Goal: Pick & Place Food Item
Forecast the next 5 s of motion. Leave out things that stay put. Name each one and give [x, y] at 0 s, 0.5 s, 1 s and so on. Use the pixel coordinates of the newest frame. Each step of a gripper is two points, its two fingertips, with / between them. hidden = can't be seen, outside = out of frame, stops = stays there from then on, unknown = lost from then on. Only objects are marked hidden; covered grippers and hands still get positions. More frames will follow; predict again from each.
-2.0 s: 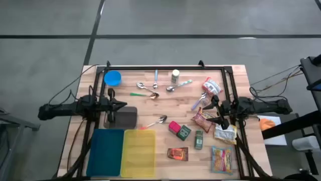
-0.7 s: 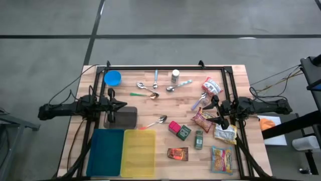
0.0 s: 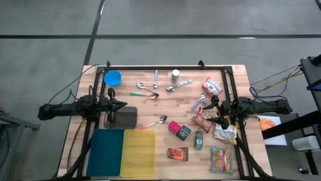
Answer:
robot's right gripper: [206, 119]/[203, 110] [206, 119]/[203, 110] [206, 119]/[203, 110] [206, 119]/[203, 110] [206, 119]/[203, 110] [205, 113]/[203, 103] [201, 115]/[200, 109] [196, 119]/[196, 113] [196, 124]/[195, 113] [194, 124]/[193, 113] [192, 124]/[192, 113]

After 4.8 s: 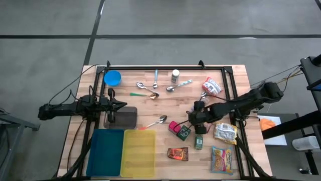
maroon snack bag: [204, 120] [204, 120] [204, 120] [203, 119] [200, 114] [187, 117] [169, 127] [152, 135] [145, 136] [140, 147] [139, 150]
robot's right gripper: [193, 124]/[193, 113] [193, 125]/[193, 115] [194, 122]/[194, 118] [194, 120]/[194, 120] [187, 113]/[187, 112] [176, 111]/[176, 110] [162, 128]/[162, 127] [150, 134]/[149, 133] [140, 135]/[140, 134] [141, 138]/[140, 131] [147, 135]/[146, 126]

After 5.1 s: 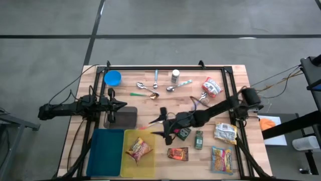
yellow and silver snack bag: [225, 133] [225, 133] [225, 133] [225, 133] [225, 133] [225, 133] [226, 133] [226, 133] [225, 132] [221, 128] [207, 117]
robot's right gripper: [151, 132]/[150, 123] [178, 120]/[178, 112] [202, 114]/[206, 108] [213, 124]/[218, 120] [217, 127]/[223, 123] [215, 127]/[221, 123] [216, 128]/[221, 124] [217, 128]/[220, 126] [218, 127]/[219, 127] [212, 120]/[213, 120] [200, 110]/[200, 110]

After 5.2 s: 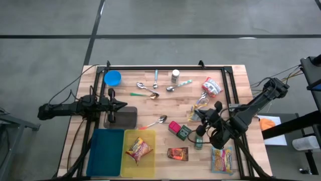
yellow and silver snack bag: [197, 112] [179, 118] [164, 128] [149, 139] [146, 141] stops
robot's right gripper: [195, 111]/[196, 110] [180, 117]/[181, 117] [167, 125]/[166, 124] [148, 141]/[148, 140] [142, 145]/[142, 144] [141, 146]/[141, 145] [142, 145]/[141, 141] [142, 146]/[139, 138] [154, 127]/[152, 119] [189, 97]/[194, 91] [205, 89]/[212, 86]

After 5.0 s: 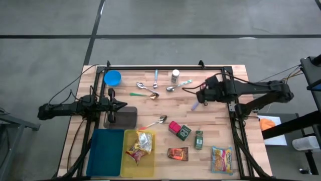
robot's right gripper: [205, 89]/[212, 86] [213, 92]/[220, 90] [212, 94]/[218, 93] [211, 95]/[218, 95] [211, 95]/[217, 95] [209, 97]/[216, 95] [210, 97]/[215, 93] [210, 98]/[215, 93] [209, 95]/[213, 91] [209, 96]/[213, 91] [210, 95]/[211, 93]

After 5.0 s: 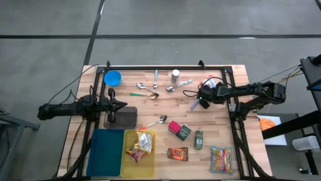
red and white snack bag: [210, 85] [210, 85] [210, 85] [205, 85] [193, 88] [186, 93] [178, 97] [172, 105] [164, 120] [156, 135] [151, 144]
robot's right gripper: [210, 95]/[211, 93] [211, 94]/[211, 94] [210, 92]/[210, 92] [203, 91]/[203, 91] [195, 94]/[195, 94] [187, 97]/[187, 97] [180, 96]/[180, 96] [177, 102]/[177, 102] [172, 114]/[172, 114] [159, 131]/[159, 131] [150, 146]/[150, 146]

